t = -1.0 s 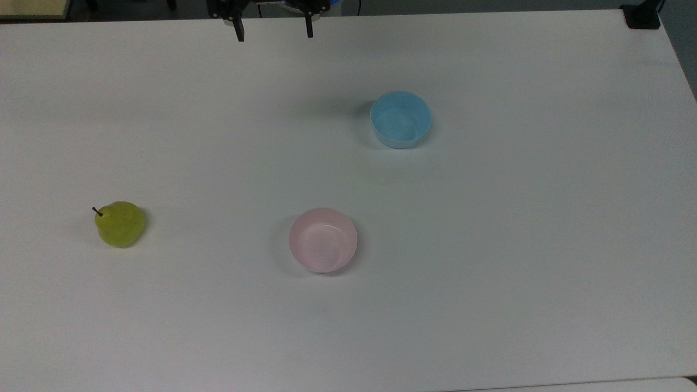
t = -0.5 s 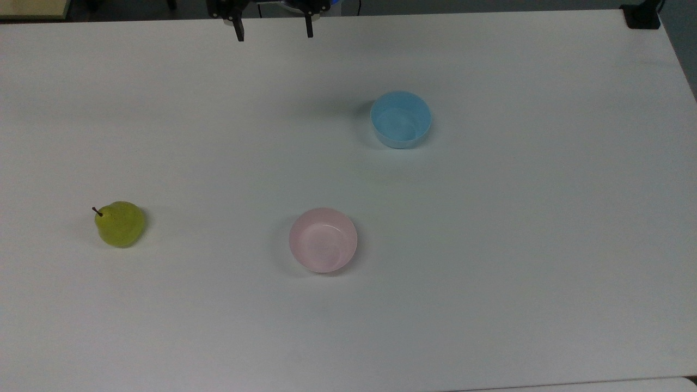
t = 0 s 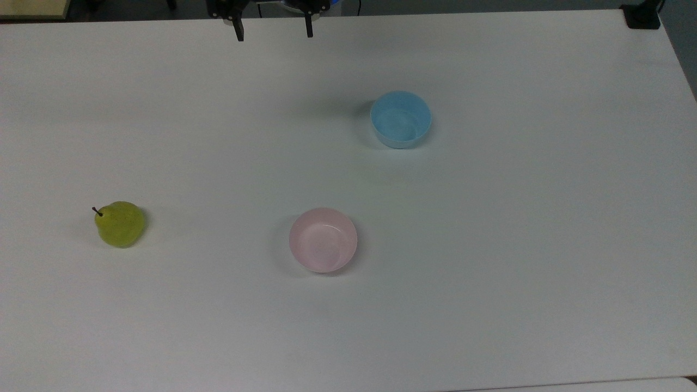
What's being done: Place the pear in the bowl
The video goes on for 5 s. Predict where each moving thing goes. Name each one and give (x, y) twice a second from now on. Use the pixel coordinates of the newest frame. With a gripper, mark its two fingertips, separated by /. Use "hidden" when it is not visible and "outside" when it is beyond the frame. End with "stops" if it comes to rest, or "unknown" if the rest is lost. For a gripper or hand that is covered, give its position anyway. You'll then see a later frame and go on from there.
green pear: (121, 224) (121, 224) (121, 224) (121, 224) (121, 224) (122, 226) (120, 222) (124, 204) (177, 170) (243, 163) (292, 198)
gripper: (244, 37)/(307, 34) (183, 52)/(249, 47) (115, 110)/(179, 101) (83, 181)/(143, 178) (87, 210)/(142, 209) (99, 220)/(134, 220) (98, 220)/(133, 221) (96, 196)/(133, 197) (152, 160)/(192, 159) (228, 153)/(268, 151) (283, 185)/(320, 182)

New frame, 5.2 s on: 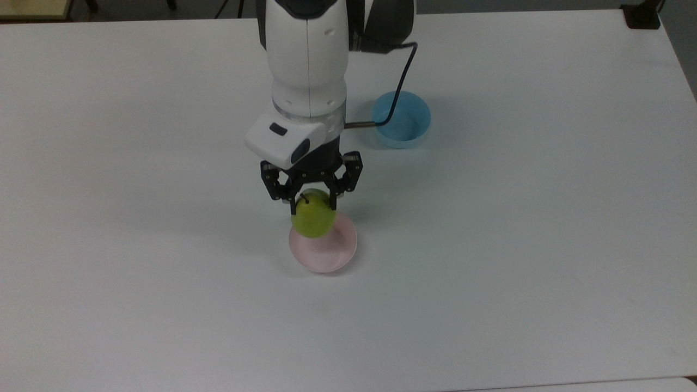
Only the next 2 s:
green pear: (314, 213) (321, 234) (322, 239) stops
gripper: (294, 211)/(330, 207) (305, 233)/(339, 229) (307, 241)/(339, 236) (294, 238)/(347, 233) (251, 143)/(314, 143)

